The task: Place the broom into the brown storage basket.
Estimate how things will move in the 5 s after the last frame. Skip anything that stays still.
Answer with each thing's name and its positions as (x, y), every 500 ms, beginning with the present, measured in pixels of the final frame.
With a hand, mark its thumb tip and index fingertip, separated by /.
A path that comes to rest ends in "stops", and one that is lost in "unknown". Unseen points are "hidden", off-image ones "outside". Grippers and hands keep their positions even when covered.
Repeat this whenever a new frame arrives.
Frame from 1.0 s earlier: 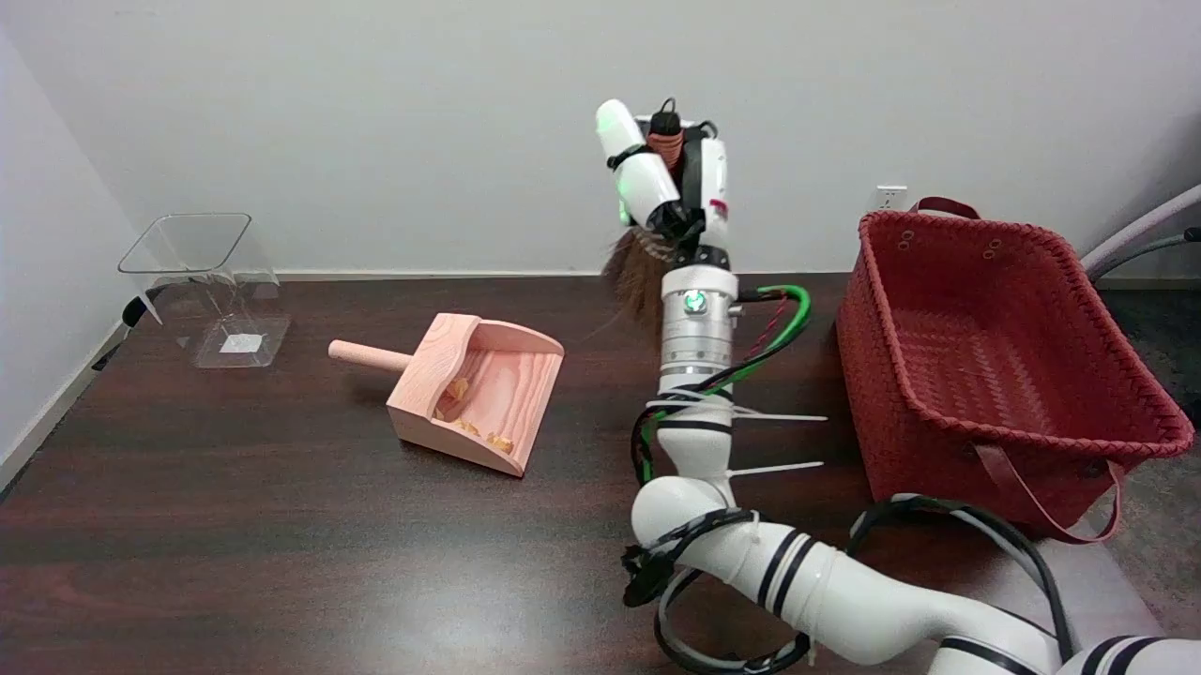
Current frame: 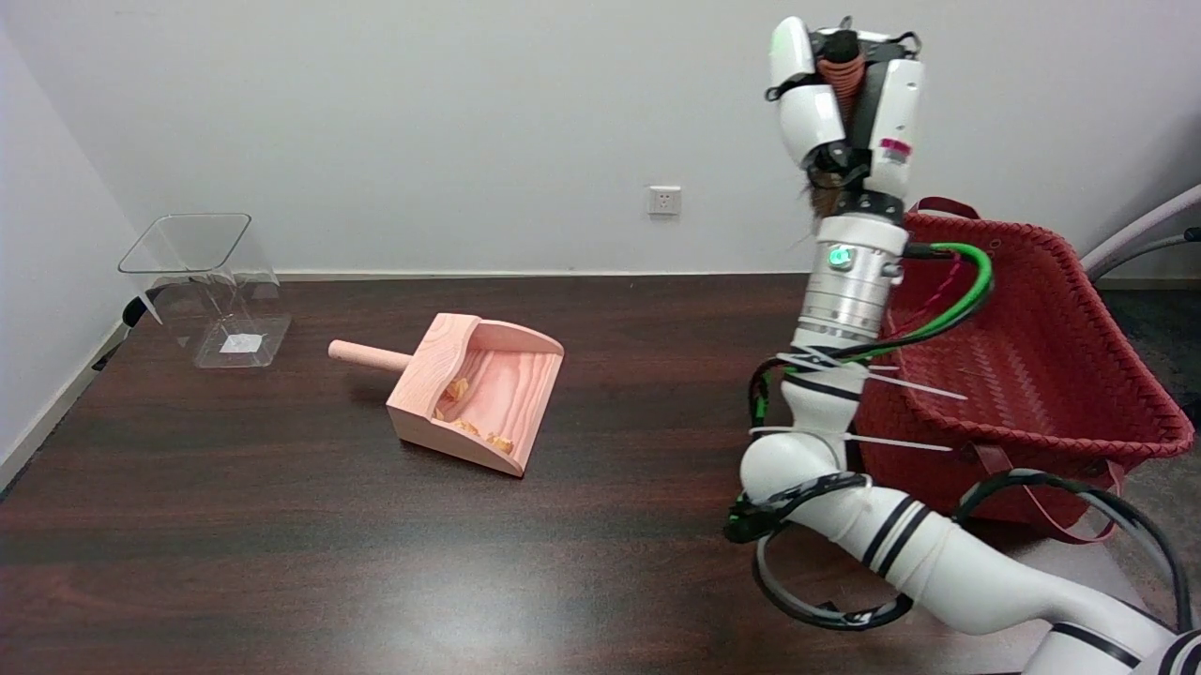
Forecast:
small brown hand broom: (833, 148) (910, 142) (934, 189) (933, 242) (920, 257) (908, 272) (895, 287) (903, 308) (908, 313) (914, 319) (916, 321)
white five-fingered robot hand: (807, 39)/(829, 41) (889, 34)/(910, 38) (916, 81)/(934, 86) (916, 139)/(934, 142) (896, 155)/(915, 159) (876, 171)/(896, 175) (856, 188)/(876, 191) (850, 191)/(895, 148) (895, 193)/(953, 137) (912, 201)/(981, 141) (931, 200)/(993, 139)

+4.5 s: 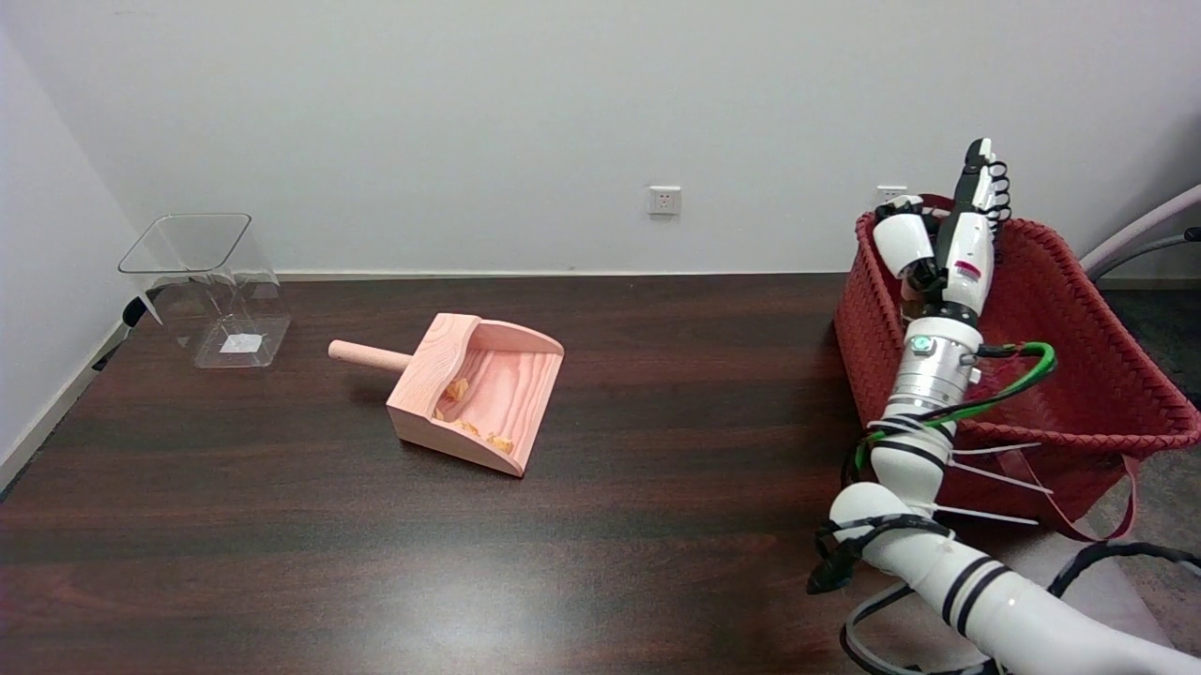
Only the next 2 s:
white five-fingered robot hand: (912, 201)/(981, 141) (931, 200)/(993, 139) (950, 199)/(1004, 138) (967, 196)/(1018, 133) (981, 182)/(1039, 116)

